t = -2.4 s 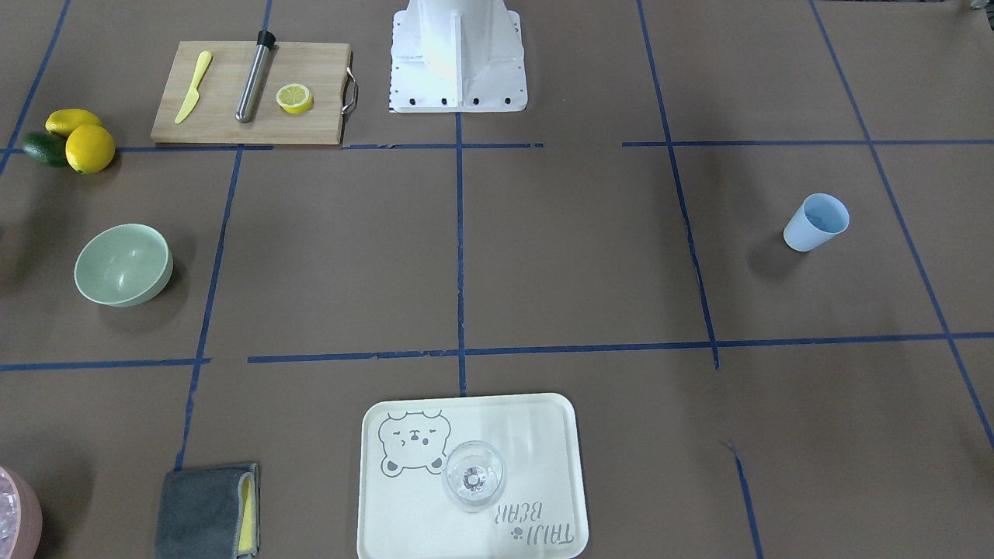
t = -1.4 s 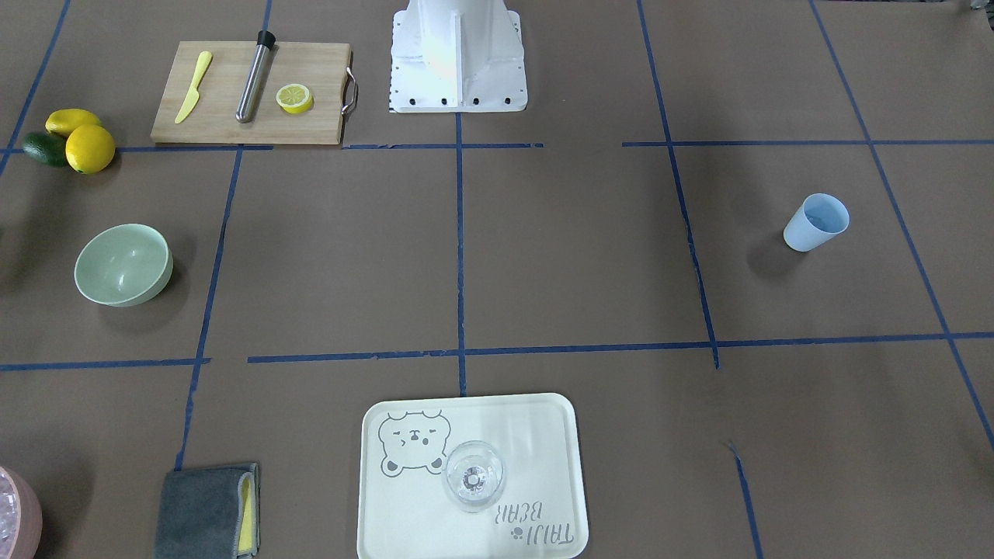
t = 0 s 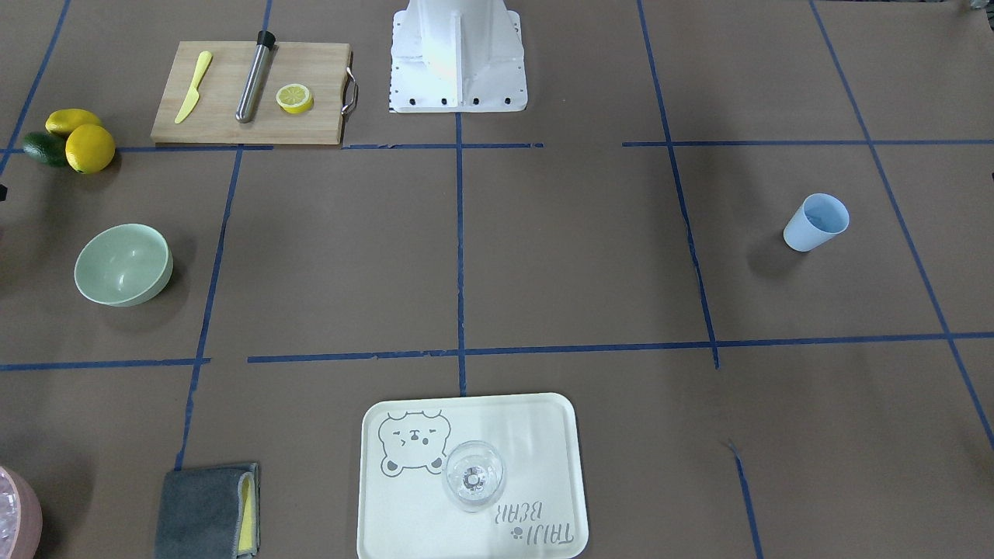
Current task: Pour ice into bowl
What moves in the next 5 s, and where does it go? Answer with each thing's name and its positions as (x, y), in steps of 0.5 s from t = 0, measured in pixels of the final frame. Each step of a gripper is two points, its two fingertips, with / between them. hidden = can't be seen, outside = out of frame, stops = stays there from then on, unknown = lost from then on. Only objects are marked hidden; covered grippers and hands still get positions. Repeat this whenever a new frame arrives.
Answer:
green bowl: (124, 266) (124, 266) (124, 266) (128, 263) (137, 259) (220, 238) (337, 224) (477, 226) (521, 232) (527, 240) (532, 247)
robot's right gripper: (5, 197)/outside (87, 234)/(28, 243) (119, 265)/(64, 270) (123, 272)/(82, 275) (106, 269)/(103, 269) (155, 247)/(153, 247) (325, 225)/(323, 225) (463, 223)/(461, 222) (491, 231)/(488, 230) (505, 241)/(500, 240) (522, 242)/(489, 233)

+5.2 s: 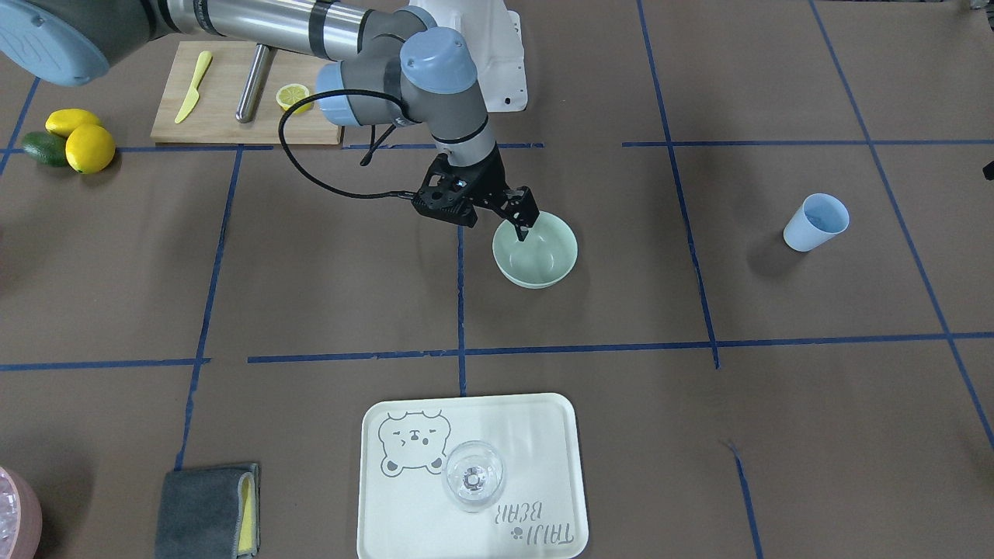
robot's left gripper: outside/(988, 175) (981, 200)/(927, 181) (908, 186)/(858, 171) (885, 176)/(835, 167) (873, 175)/(824, 172) (860, 175)/(811, 174) (851, 175)/(801, 178) (837, 185)/(789, 189) (839, 196)/(790, 200) (833, 202)/(785, 207) (824, 212)/(777, 217)
robot's right gripper: (520, 238)/(474, 226) (428, 225)/(379, 215) (321, 226)/(270, 221) (296, 229)/(243, 226) (297, 227)/(244, 224) stops

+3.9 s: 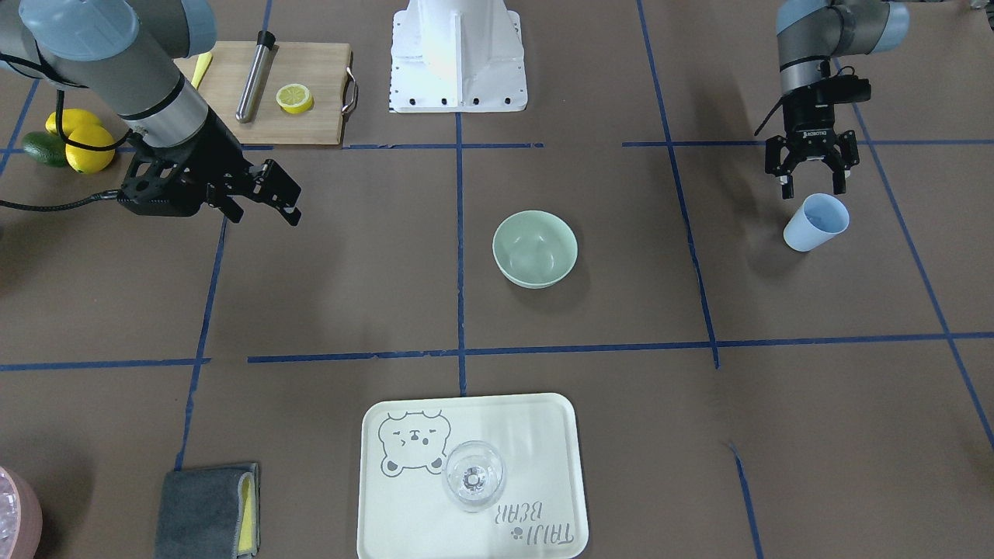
light blue cup: (815, 222) (815, 222) (815, 222) (815, 222) (815, 222) (815, 222) (817, 222) (821, 223) (815, 222) (759, 214) (702, 206)
robot's left gripper: (839, 195)/(790, 199) (834, 202)/(786, 206) (825, 211)/(777, 216) (827, 214)/(780, 220) (831, 220)/(784, 225) (838, 226)/(791, 234) (842, 234)/(795, 242) (842, 239)/(802, 246) (839, 240)/(802, 245) (788, 235)/(748, 234) (725, 225)/(679, 224)

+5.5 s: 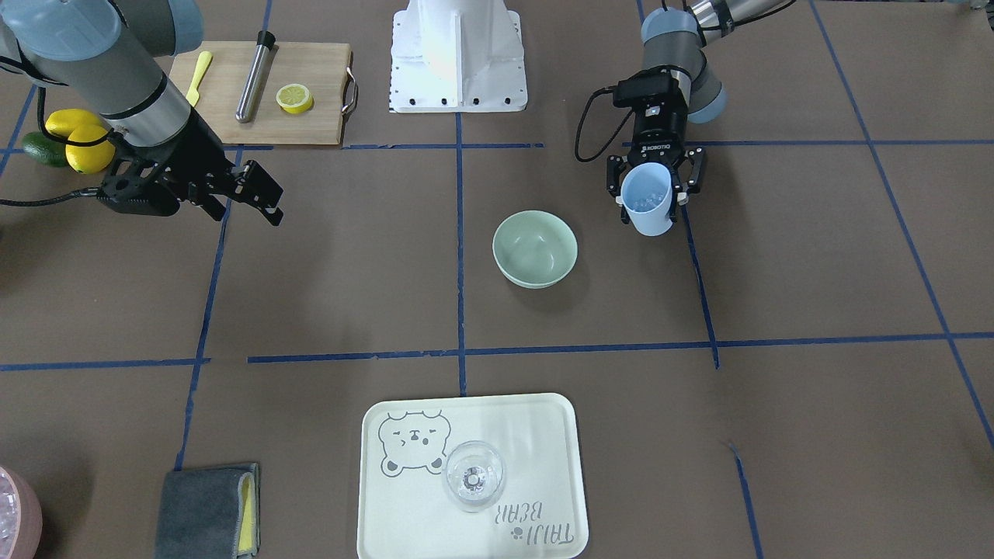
light blue cup: (648, 199) (595, 211) (586, 225) (581, 230) (577, 233) (580, 228) (584, 223) (620, 219) (682, 217) (745, 215) (797, 217)
clear ice cubes: (649, 206) hidden hidden hidden (537, 249) (534, 253) stops
robot's left gripper: (671, 219)/(627, 221) (611, 230)/(577, 234) (593, 242)/(578, 245) (582, 250)/(583, 252) (572, 251)/(585, 248) (571, 248)/(586, 245) (575, 241)/(586, 239) (616, 234)/(601, 232) (697, 231)/(657, 227) (764, 234)/(723, 233) (819, 236)/(779, 241)

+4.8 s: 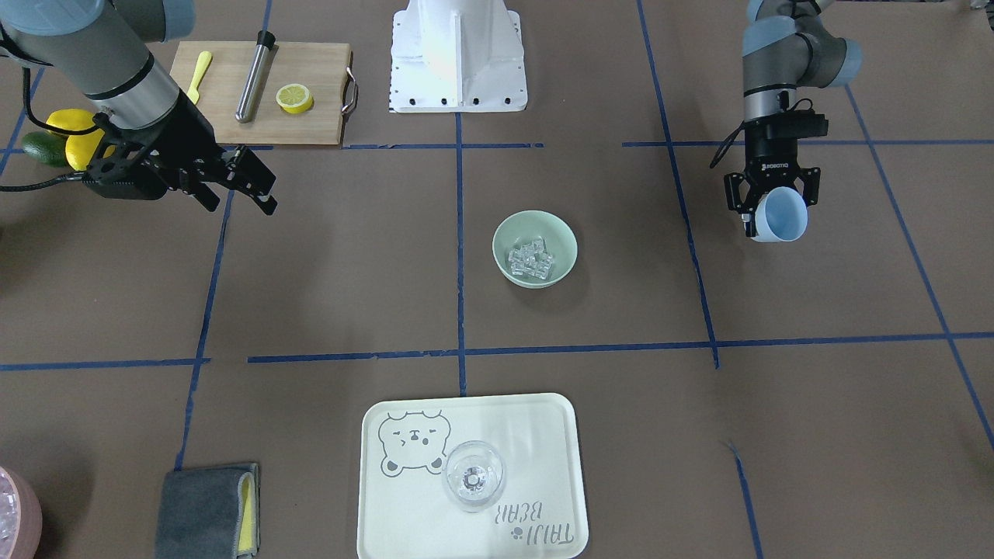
light blue cup: (778, 214) (820, 221) (823, 225) (821, 229) stops
robot's left gripper: (793, 235)/(754, 238) (841, 239)/(802, 245) (839, 247)/(801, 253) (838, 249)/(801, 255) (839, 249)/(801, 255) (840, 248)/(800, 254) (841, 244)/(791, 251) (837, 232)/(787, 236) (820, 217)/(771, 217) (803, 194)/(754, 188) (831, 179)/(780, 167)
robot's right gripper: (272, 211)/(219, 207) (270, 211)/(218, 208) (270, 211)/(218, 208) (271, 211)/(218, 208) (271, 210)/(218, 207) (271, 208)/(218, 205) (270, 208)/(218, 205) (270, 208)/(217, 206) (270, 208)/(217, 205) (273, 207)/(220, 205) (344, 193)/(293, 191)

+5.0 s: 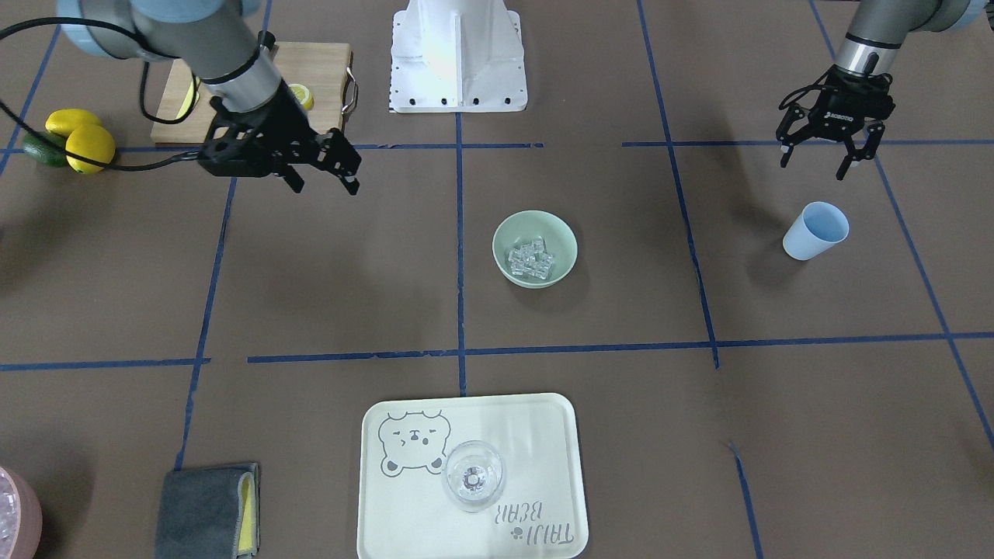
green bowl: (534, 250) (534, 250) (534, 250) (534, 250) (534, 250) (502, 250) (460, 251) (391, 250) (244, 246) (159, 244) (117, 244)
clear ice cubes: (530, 259) (530, 259) (530, 259) (530, 259) (530, 259) (500, 261) (462, 263) (397, 262) (256, 256) (173, 253) (133, 252)
robot's left gripper: (836, 179)/(784, 167) (883, 174)/(830, 156) (956, 169)/(896, 155) (968, 168)/(907, 155) (963, 180)/(904, 165) (967, 186)/(909, 170) (982, 191)/(925, 173) (982, 198)/(925, 182) (974, 203)/(919, 187) stops
robot's right gripper: (356, 192)/(306, 190) (460, 203)/(411, 199) (505, 231)/(456, 224) (518, 253)/(471, 244) (516, 260)/(489, 254) (516, 257)/(501, 254) (464, 247)/(461, 246) (361, 252)/(359, 252) (203, 250)/(201, 249) (110, 239)/(108, 239) (87, 245)/(85, 245)

